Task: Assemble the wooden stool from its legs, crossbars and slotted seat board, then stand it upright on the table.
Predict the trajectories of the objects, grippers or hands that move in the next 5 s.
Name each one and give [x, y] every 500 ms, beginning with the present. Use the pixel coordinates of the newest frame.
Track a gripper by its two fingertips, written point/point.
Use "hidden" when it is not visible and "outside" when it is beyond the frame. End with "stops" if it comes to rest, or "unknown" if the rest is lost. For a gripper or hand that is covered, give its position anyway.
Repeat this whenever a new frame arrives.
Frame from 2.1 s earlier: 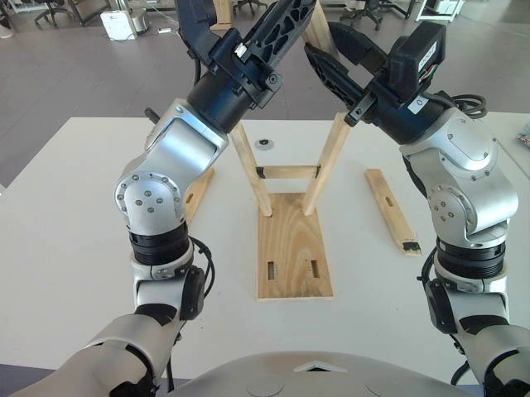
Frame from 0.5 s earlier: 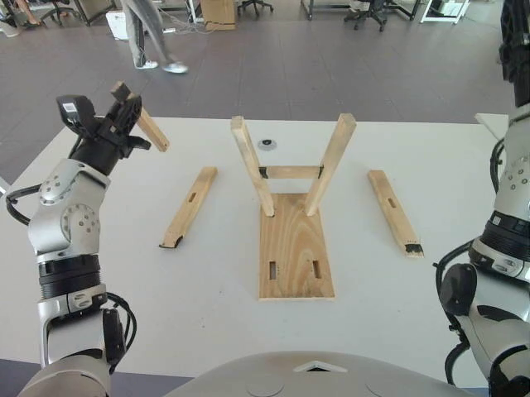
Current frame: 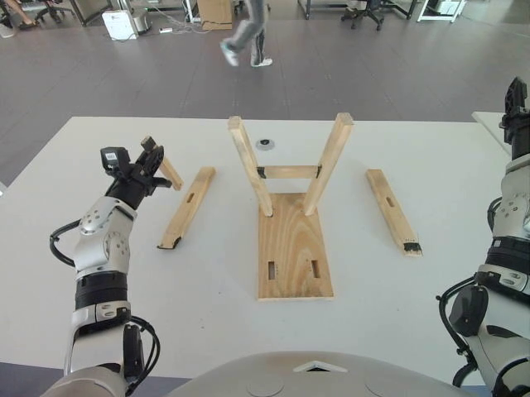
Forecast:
wooden crossbar: [162, 163] [178, 173] [186, 177] [186, 175] [189, 176] [191, 180] [189, 184] [175, 183] [175, 185] [157, 159] [98, 50]
wooden leg: [187, 208] [193, 209] [195, 209] [195, 208] [196, 208] [195, 209] [194, 213] [186, 212] [184, 213] [174, 188] [169, 70]
left gripper: [162, 147]/[152, 147] [179, 158]/[169, 157] [187, 161]/[177, 160] [187, 160]/[177, 158] [190, 161]/[181, 159] [195, 167]/[185, 165] [191, 170]/[182, 166] [191, 199]/[176, 198] [189, 216]/[170, 214] [175, 209]/[157, 207] [173, 104]/[152, 104]
right gripper: [517, 77]/[528, 81] [503, 84]/[526, 88] [491, 90]/[519, 94] [487, 91]/[514, 95] [483, 90]/[511, 94] [480, 91]/[508, 94] [479, 95]/[505, 98] [478, 95]/[504, 99] [481, 103]/[507, 108] [479, 111]/[506, 116] [450, 78]/[466, 81]

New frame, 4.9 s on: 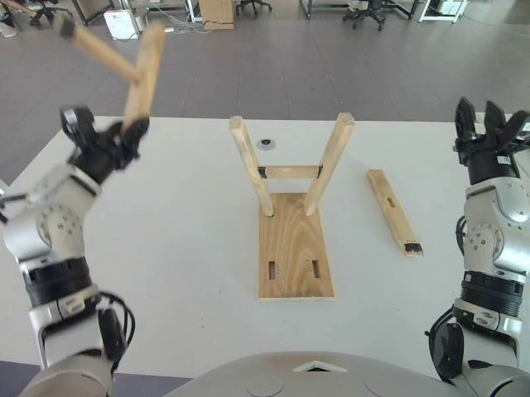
slotted wooden seat board: [294, 245] [294, 245] [294, 245] [294, 245] [294, 245] [294, 245] [294, 245] [294, 245] [292, 245] [290, 243] [291, 233]
wooden leg: [328, 164] [328, 164] [328, 164] [328, 164] [328, 164] [328, 164] [328, 164] [328, 164] [324, 164] [318, 161] [319, 152]
wooden crossbar: [289, 172] [289, 172] [289, 172] [289, 172] [289, 172] [289, 172] [289, 172] [289, 172] [286, 173] [282, 170] [283, 162]
wooden crossbar: [98, 50] hidden [294, 10] [301, 18] [295, 33] [290, 192] [291, 229] [296, 238] [293, 245] [294, 243] [295, 229]
wooden leg: [142, 84] [275, 12] [338, 51] [344, 63] [356, 69] [365, 187] [355, 218] [355, 228] [351, 234] [351, 231] [349, 217]
left gripper: [148, 120]/[128, 121] [270, 41]/[247, 39] [272, 115]/[253, 100] [279, 123]/[259, 106] [203, 156]/[199, 149] [205, 228]/[198, 221] [213, 236]/[200, 231] [207, 219]/[191, 215] [208, 218]/[193, 215] [212, 223]/[196, 220] [215, 233]/[199, 230]
right gripper: [463, 98]/[489, 101] [397, 0]/[373, 0] [410, 0]/[377, 12] [383, 0]/[368, 10] [373, 25]/[386, 25] [362, 180]/[354, 155] [346, 221]/[339, 194] [346, 231]/[340, 205] [342, 241]/[336, 214] [351, 238]/[349, 212] [368, 214]/[381, 195]

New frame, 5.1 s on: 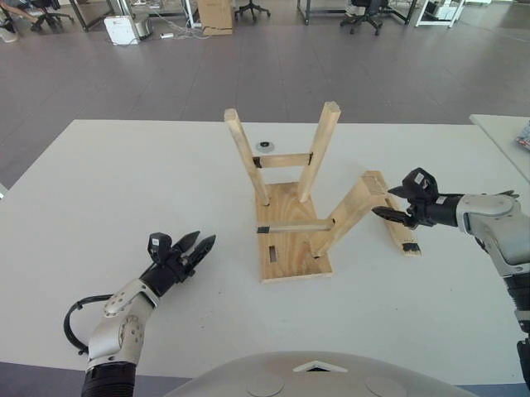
wooden leg: [393, 212] [397, 213] [395, 153] [363, 67] [314, 79] [291, 89] [224, 0] [214, 107] [210, 198] [224, 216] [233, 222]
left gripper: [215, 235]/[200, 232] [216, 235]/[200, 232] [206, 160]/[195, 155] [219, 40]/[209, 34] [254, 11]/[233, 11] [262, 0]/[236, 0] outside outside [210, 174]/[203, 154] [229, 201]/[225, 178] [240, 211]/[237, 186]
right gripper: [372, 209]/[388, 191] [383, 216]/[405, 208] [384, 162]/[403, 155] [363, 93]/[379, 79] [329, 119]/[342, 95] [312, 132]/[324, 107] [414, 0]/[435, 0] [380, 128]/[401, 126] [351, 230]/[372, 225] [345, 227]/[365, 218] [340, 230]/[360, 220]

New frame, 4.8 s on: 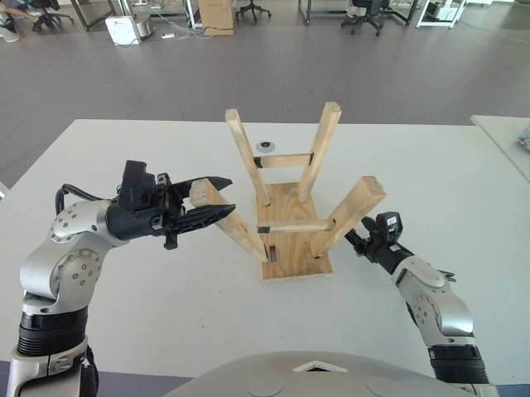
slotted wooden seat board: [291, 231] [291, 231] [293, 231] [294, 230] [292, 232] [280, 236] [277, 237] [284, 227] stops
wooden leg: [247, 156] [247, 156] [248, 157] [250, 157] [243, 161] [223, 167] stops
wooden leg: [319, 151] [319, 151] [319, 152] [320, 152] [313, 152] [293, 153] [289, 153] [279, 144] stops
wooden crossbar: [283, 160] [283, 160] [284, 161] [286, 161] [279, 163] [260, 166] [256, 167] [253, 163] stops
wooden crossbar: [296, 227] [296, 227] [297, 225] [300, 224] [300, 228] [292, 234] [290, 235] [317, 211] stops
wooden leg: [349, 216] [349, 216] [349, 215] [352, 215] [352, 216] [342, 215] [340, 215] [348, 186] stops
wooden leg: [229, 220] [239, 225] [246, 220] [253, 220] [253, 228] [243, 239] [241, 241] [282, 227] stops
left gripper: [235, 206]/[232, 182] [247, 219]/[243, 193] [256, 210]/[254, 186] [266, 210]/[264, 186] [272, 230]/[264, 202] [270, 263]/[248, 230] [263, 291]/[238, 254] [271, 286]/[245, 251] [253, 259]/[226, 228] [235, 232]/[207, 204] [284, 55]/[220, 0]
right gripper: [342, 228]/[362, 218] [338, 232]/[357, 222] [332, 236]/[350, 224] [330, 240]/[348, 226] [338, 219]/[358, 205] [351, 161]/[376, 150] [346, 164]/[362, 134] [355, 149]/[381, 122] [344, 132]/[375, 105] [334, 116]/[369, 88] [361, 113]/[398, 92]

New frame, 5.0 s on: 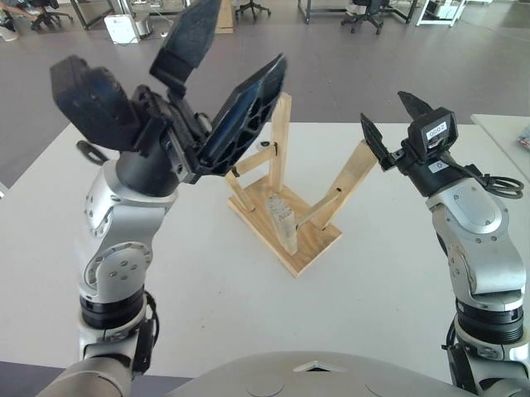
slotted wooden seat board: [285, 224] [277, 233] [281, 225] [281, 224] [282, 223] [286, 219] [284, 217] [281, 217] [285, 225] [288, 232] [286, 235]
wooden leg: [222, 169] [211, 177] [219, 168] [217, 167] [219, 168] [225, 171] [223, 170] [221, 172] [231, 169] [242, 167] [242, 168]
wooden leg: [280, 142] [272, 150] [279, 142] [277, 141] [277, 140] [274, 139] [270, 137] [270, 140] [299, 151] [327, 163] [329, 169]
wooden crossbar: [254, 161] [245, 169] [252, 160] [251, 160] [252, 160] [254, 160] [251, 159] [246, 162] [246, 176] [246, 190] hidden
wooden crossbar: [318, 208] [306, 221] [310, 210] [309, 210] [313, 208] [327, 198] [325, 195] [323, 192] [329, 195] [336, 197] [331, 189]
wooden leg: [348, 184] [340, 194] [343, 186] [343, 185] [344, 183] [350, 172] [347, 169] [343, 170] [349, 193] [355, 216] [349, 206]
wooden leg: [282, 223] [269, 234] [273, 224] [271, 222] [277, 221] [302, 214] [302, 212] [297, 212] [270, 218] [243, 223] [229, 209]
left gripper: [284, 55]/[220, 0] [365, 173]/[315, 140] [317, 120]/[265, 86] [150, 38]/[96, 34] [229, 197]/[203, 177] [234, 222]/[214, 191] [200, 202]/[178, 172] [229, 202]/[207, 175] [227, 220]/[213, 200] [224, 238]/[218, 226] [224, 242]/[221, 234]
right gripper: [361, 113]/[398, 92] [335, 96]/[369, 79] [346, 183]/[373, 166] [354, 232]/[376, 220] [322, 254]/[339, 239] [331, 238]/[351, 227] [334, 228]/[354, 218] [332, 231]/[349, 219] [341, 241]/[352, 233] [351, 251]/[356, 247] [351, 249]/[354, 246]

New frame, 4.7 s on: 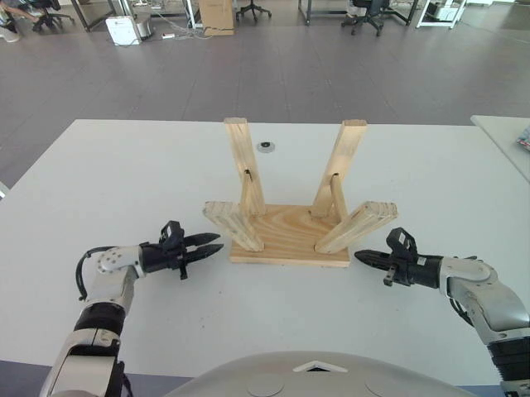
slotted wooden seat board: [290, 235] [283, 236] [273, 238] [249, 244] [244, 246] [244, 246] [246, 245] [250, 244] [282, 134] [304, 54] [290, 91]
wooden leg: [246, 166] [240, 169] [231, 178] [215, 207] [212, 213] [212, 213] [213, 213] [215, 213] hidden hidden hidden
wooden leg: [339, 168] [323, 170] [307, 176] [289, 202] [285, 207] [285, 207] [286, 207] [289, 209] hidden hidden hidden
wooden crossbar: [339, 198] [326, 183] [316, 172] hidden hidden hidden hidden hidden hidden hidden hidden
wooden leg: [358, 226] [343, 193] [325, 167] [292, 169] [286, 170] [286, 170] [287, 170] [291, 170] [330, 132] [355, 110] [334, 152]
wooden leg: [233, 226] [226, 197] [218, 175] [200, 175] [196, 175] [196, 175] [198, 174] [204, 173] [227, 137] [245, 116] [243, 155]
left gripper: [224, 246]/[220, 236] [225, 239]/[222, 232] [227, 229]/[225, 225] [237, 206]/[234, 202] [174, 182]/[171, 172] [164, 250]/[161, 223] [195, 260]/[190, 229] [206, 252]/[199, 231] [219, 112]/[210, 112] [230, 13]/[220, 28] [236, 70]/[228, 83]
right gripper: [354, 255]/[358, 252] [349, 245]/[352, 242] [343, 235]/[346, 232] [334, 222]/[336, 219] [342, 226]/[347, 217] [331, 248]/[339, 226] [312, 251]/[318, 225] [304, 250]/[310, 230] [348, 111]/[354, 111] [374, 13]/[381, 29] [342, 72]/[349, 85]

